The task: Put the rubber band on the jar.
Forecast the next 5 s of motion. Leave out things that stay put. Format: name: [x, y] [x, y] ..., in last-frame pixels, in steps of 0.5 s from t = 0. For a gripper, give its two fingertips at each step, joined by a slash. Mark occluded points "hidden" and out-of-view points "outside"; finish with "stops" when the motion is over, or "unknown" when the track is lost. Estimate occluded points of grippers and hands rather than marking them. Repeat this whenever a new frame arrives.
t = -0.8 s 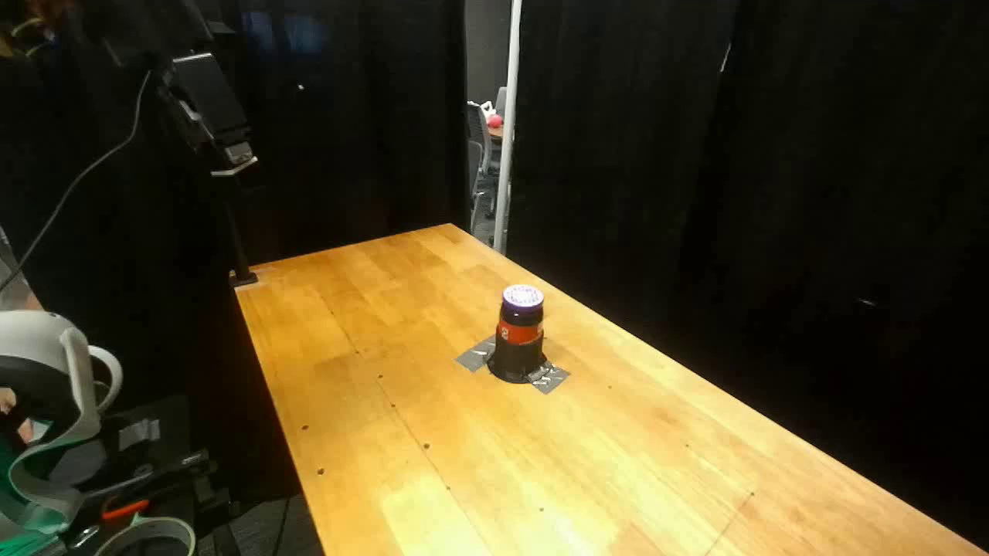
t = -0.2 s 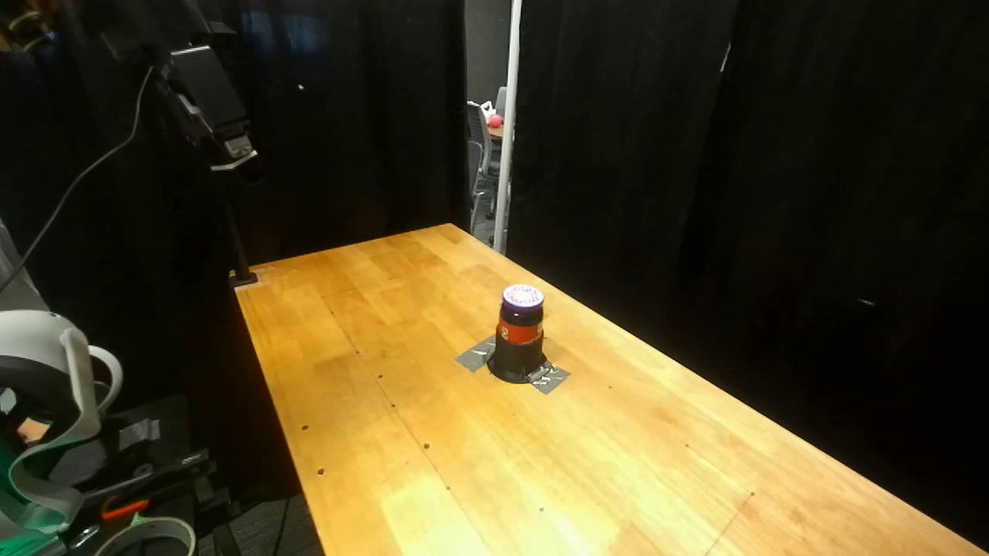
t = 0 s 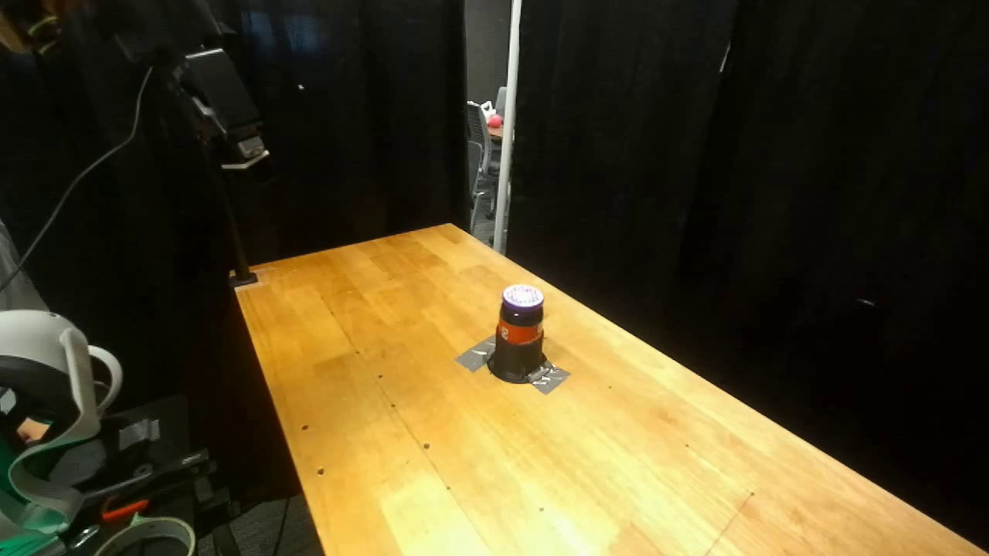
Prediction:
thin beige rubber band: [243, 158] [342, 170] [436, 215] [494, 248] [525, 273] [527, 288] [525, 302] [524, 315] [521, 319] stops
gripper: [273, 178]/[250, 177] [361, 190]/[330, 171] [456, 230]/[424, 213] [512, 262]/[480, 246] [544, 288]/[510, 272] [554, 304]/[520, 287] [551, 322]/[516, 304] [542, 333]/[507, 310] [537, 331]/[504, 302] [519, 343]/[488, 307] [510, 360]/[480, 323]

